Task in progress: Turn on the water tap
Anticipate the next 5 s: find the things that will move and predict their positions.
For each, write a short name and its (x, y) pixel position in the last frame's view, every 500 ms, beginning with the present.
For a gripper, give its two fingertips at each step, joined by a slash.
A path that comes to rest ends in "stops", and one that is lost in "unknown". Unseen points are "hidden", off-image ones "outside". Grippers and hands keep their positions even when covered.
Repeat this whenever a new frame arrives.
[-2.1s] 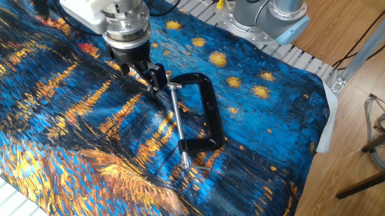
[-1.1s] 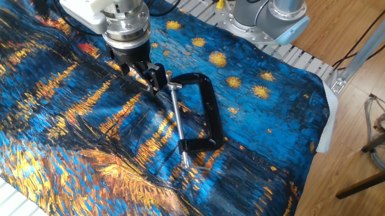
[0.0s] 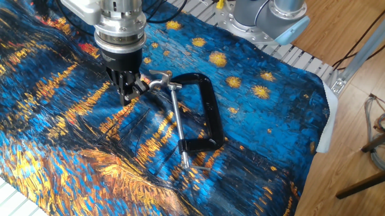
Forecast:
gripper: (126, 101)/(126, 101) (126, 102)/(125, 102) (126, 103)/(125, 102) (125, 102)/(125, 101) (126, 100)/(125, 100) (134, 89)/(134, 89) (142, 78)/(141, 78) (144, 76)/(144, 76) (140, 81)/(139, 81) (143, 88)/(143, 88) (144, 91)/(144, 91)

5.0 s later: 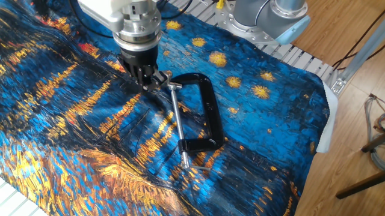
gripper: (144, 91)/(144, 90) (142, 97)/(142, 96) (140, 110)/(140, 109) (139, 112)/(139, 111) (132, 109)/(132, 109) (122, 83)/(122, 83) (126, 64)/(126, 64) (134, 52)/(134, 52) (145, 39)/(144, 39) stops

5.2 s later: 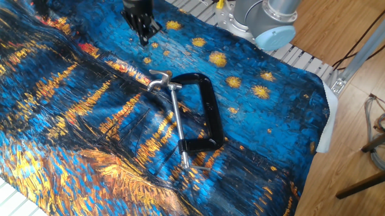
gripper: (145, 45)/(145, 45) (149, 57)/(149, 57) (150, 63)/(150, 63) (150, 68)/(150, 67) (152, 71)/(152, 71) (154, 74)/(154, 74) (156, 79)/(156, 79) (157, 82)/(157, 82) (159, 84)/(159, 84) (161, 87)/(161, 87) (164, 88)/(164, 88)

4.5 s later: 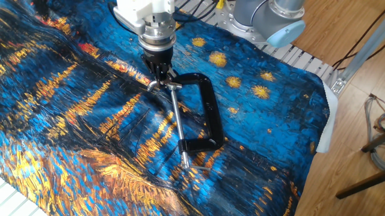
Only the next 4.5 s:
gripper: (161, 87)/(161, 87) (165, 88)/(164, 88) (164, 88)/(164, 88) (156, 82)/(156, 81) (143, 69)/(142, 69) (135, 70)/(135, 70) (143, 62)/(143, 62) (155, 54)/(155, 54) (153, 60)/(153, 60) (156, 49)/(156, 49)

